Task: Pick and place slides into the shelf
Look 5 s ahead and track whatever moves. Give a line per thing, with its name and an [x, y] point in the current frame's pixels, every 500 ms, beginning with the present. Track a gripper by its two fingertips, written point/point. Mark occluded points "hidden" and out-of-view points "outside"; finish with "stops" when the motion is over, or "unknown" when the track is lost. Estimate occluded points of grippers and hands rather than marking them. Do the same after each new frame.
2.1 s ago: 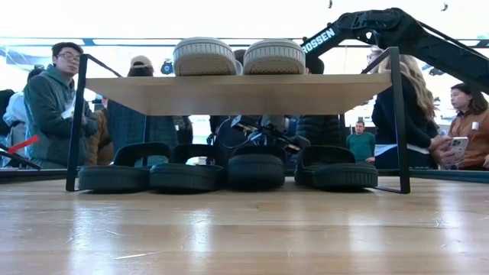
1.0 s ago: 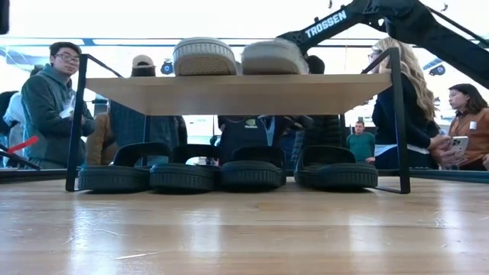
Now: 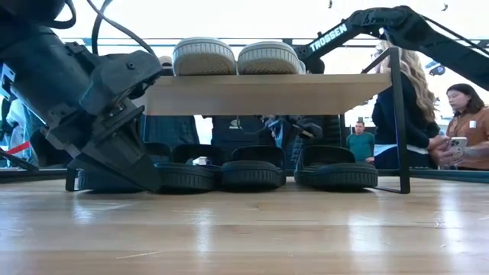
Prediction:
robot's left gripper: [166, 177]/[167, 177] [168, 177]/[169, 176] [169, 177]/[171, 176] [170, 176]/[171, 175] [170, 176]/[171, 176] [171, 175]/[173, 174] [186, 156]/[187, 155] [187, 135]/[189, 133] [82, 89]/[81, 85] [16, 57]/[13, 51] [1, 95]/outside
robot's right gripper: [283, 150]/[283, 150] [281, 157]/[281, 157] [275, 164]/[275, 164] [267, 166]/[267, 166] [269, 165]/[269, 165] [273, 166]/[273, 166] [285, 144]/[285, 144] [300, 72]/[300, 72] outside [398, 64]/[398, 64] [361, 163]/[361, 163]

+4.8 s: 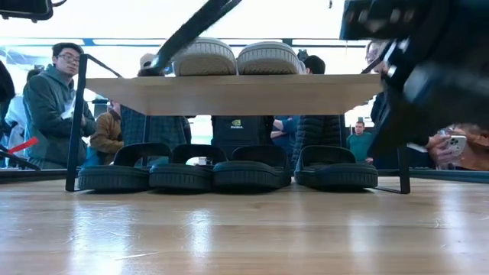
robot's left gripper: outside [32, 95]/[32, 92] outside outside outside outside stops
robot's right gripper: [371, 147]/[371, 147] [347, 148]/[347, 148] [350, 157]/[350, 157] [339, 160]/[339, 160] [353, 171]/[353, 171] [343, 156]/[343, 156] [334, 139]/[334, 139] [351, 155]/[351, 155] [340, 164]/[340, 164] [335, 139]/[335, 139] [263, 120]/[263, 120]

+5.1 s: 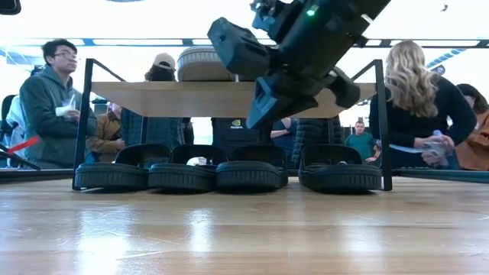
black slide sandal: [252, 169] [252, 170] [256, 170] [256, 169] [256, 169] [256, 169] [257, 170] [262, 170] stops
robot's right gripper: [257, 122]/[257, 122] [250, 154]/[250, 154] [274, 167]/[274, 167] [275, 161]/[275, 161] [277, 122]/[277, 122] [239, 132]/[239, 132] [275, 163]/[275, 163] [290, 165]/[290, 165] [269, 123]/[269, 123] outside outside

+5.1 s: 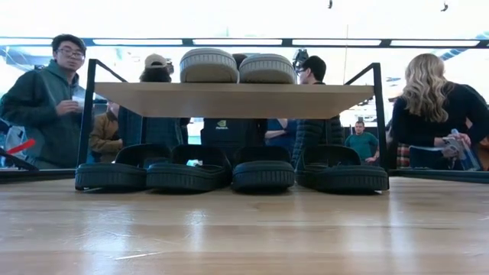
robot's left gripper: outside outside [186, 42]/[187, 41] [179, 81]/[179, 80] [190, 83]/[191, 82] [182, 70]/[183, 69] [183, 74]/[184, 72] [184, 74]/[185, 72] [190, 77]/[191, 76] [186, 72]/[187, 71] outside
robot's right gripper: outside outside [315, 29]/[315, 29] [312, 79]/[312, 79] [313, 93]/[313, 93] [295, 100]/[295, 100] [274, 108]/[275, 108] [273, 112]/[273, 112] [272, 106]/[272, 106] [274, 105]/[274, 105] [309, 13]/[309, 13]

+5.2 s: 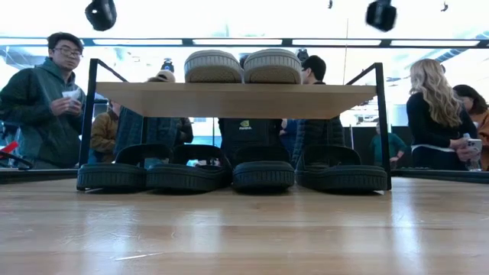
robot's left gripper: outside outside outside [111, 12]/[109, 10] [113, 48]/[111, 46] [112, 62]/[111, 61] stops
robot's right gripper: outside outside outside outside [416, 2]/[416, 2] [415, 14]/[415, 14] [412, 27]/[412, 27] stops

